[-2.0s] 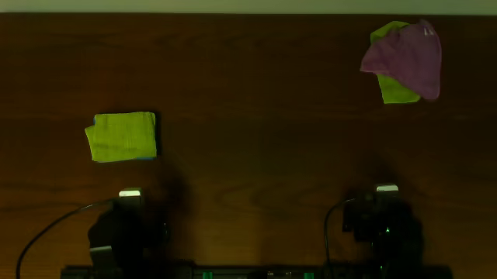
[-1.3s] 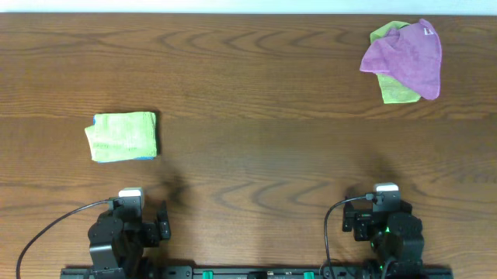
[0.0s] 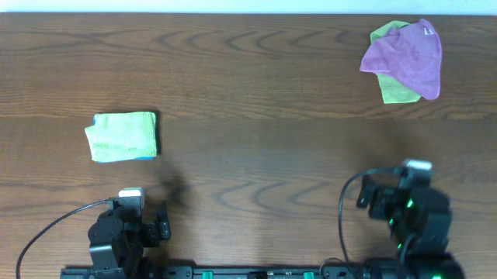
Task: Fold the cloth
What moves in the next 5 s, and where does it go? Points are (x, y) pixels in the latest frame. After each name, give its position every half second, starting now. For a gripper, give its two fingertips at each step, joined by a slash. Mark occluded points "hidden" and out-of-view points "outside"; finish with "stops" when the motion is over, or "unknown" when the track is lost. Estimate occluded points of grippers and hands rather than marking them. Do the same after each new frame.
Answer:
purple cloth with white tag: (407, 58) (407, 58) (407, 58) (407, 58) (407, 58) (407, 58) (406, 57) (405, 55) (410, 54) (398, 60) (363, 88)
robot's right gripper: (366, 175)/(409, 182) (390, 105)/(436, 118) (413, 74)/(453, 92) (425, 52)/(466, 70) (415, 42)/(452, 58) (400, 45)/(434, 59) (391, 57)/(418, 69) (403, 68)/(403, 68) (426, 50)/(426, 50) (389, 75)/(389, 75) (370, 99)/(370, 99)

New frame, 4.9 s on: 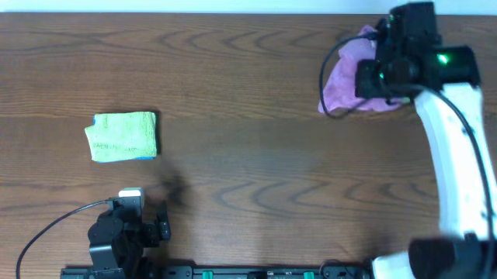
purple cloth with white tag: (367, 76) (351, 136) (308, 119) (291, 122) (286, 122) (286, 122) (286, 122) (286, 122) (294, 129) (307, 134) (314, 134)
robot's right gripper: (367, 86)/(367, 86) (355, 145)/(355, 145) (308, 127)/(308, 127) (276, 105)/(309, 99) (293, 139)/(327, 137) (299, 157)/(331, 145) (305, 158)/(329, 147) (313, 150)/(321, 146) (328, 158)/(328, 158) (348, 145)/(349, 145) (337, 103)/(339, 103)

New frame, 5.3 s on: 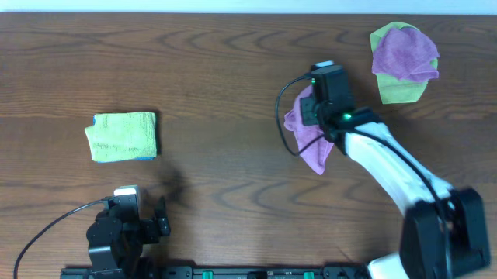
purple cloth with white tag: (311, 129) (280, 132) (243, 135) (244, 136) (244, 136) (245, 137) (246, 139) (248, 140) (248, 142) (245, 154) (244, 164)
robot's right gripper: (311, 101)/(311, 101) (247, 116)/(248, 116) (206, 149)/(235, 129) (237, 119)/(270, 105) (254, 125)/(280, 115) (254, 142)/(278, 130) (261, 143)/(277, 135) (272, 144)/(272, 144) (258, 167)/(258, 167) (243, 205)/(243, 205) (240, 234)/(249, 220)

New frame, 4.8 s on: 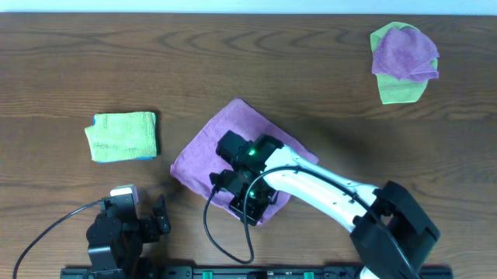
robot's left gripper: (123, 203)/(161, 197) (123, 203)/(161, 197) (123, 202)/(161, 196) (129, 200)/(166, 196) (130, 187)/(168, 182) (157, 162)/(193, 161) (178, 156)/(211, 154) (190, 152)/(223, 151) (192, 147)/(224, 147) stops
robot's right gripper: (244, 223)/(244, 222) (223, 239)/(240, 213) (231, 207)/(240, 199) (261, 178)/(261, 178) (275, 182)/(275, 182) (283, 178)/(283, 178) (291, 177)/(291, 177) (308, 164)/(308, 164) (307, 135)/(307, 135) (306, 153)/(306, 153) (305, 159)/(305, 159)

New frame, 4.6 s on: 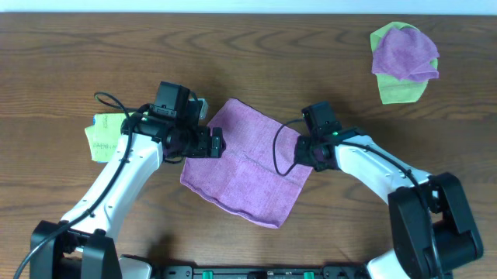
purple cloth with white tag: (252, 163) (251, 159) (250, 154) (255, 150) (263, 146) stops
robot's left gripper: (192, 147)/(225, 146) (192, 148)/(224, 148) (191, 148)/(224, 148) (191, 149)/(224, 148) (191, 149)/(224, 148) (191, 153)/(224, 152) (189, 164)/(223, 159) (200, 193)/(226, 177) (200, 196)/(222, 174) (204, 187)/(224, 163) (211, 179)/(229, 155)
robot's right gripper: (306, 157)/(306, 157) (305, 158)/(305, 158) (301, 139)/(301, 139) (311, 125)/(311, 125) (314, 116)/(314, 116) (306, 110)/(333, 117) (346, 180)/(378, 194) (327, 199)/(349, 213) (317, 190)/(331, 206) (313, 182)/(325, 201) (314, 179)/(325, 198)

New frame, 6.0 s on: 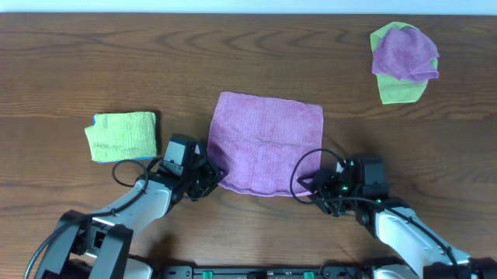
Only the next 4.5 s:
purple cloth with white tag: (266, 144) (266, 143) (265, 150) (266, 146) (268, 143) (269, 138) (268, 133) (267, 131) stops
robot's left gripper: (222, 178)/(226, 173) (222, 178)/(223, 178) (225, 186)/(226, 186) (227, 185)/(227, 184) (224, 163)/(225, 162) (225, 140)/(226, 139) (227, 124)/(228, 124) (228, 114)/(228, 113) (230, 114)/(230, 114) (227, 111)/(228, 110)
robot's right gripper: (299, 181)/(306, 192) (305, 182)/(305, 182) (302, 187)/(302, 187) (299, 189)/(299, 189) (307, 171)/(307, 171) (311, 162)/(311, 162) (311, 135)/(311, 135) (312, 130)/(312, 130) (316, 128)/(316, 128) (315, 125)/(315, 125)

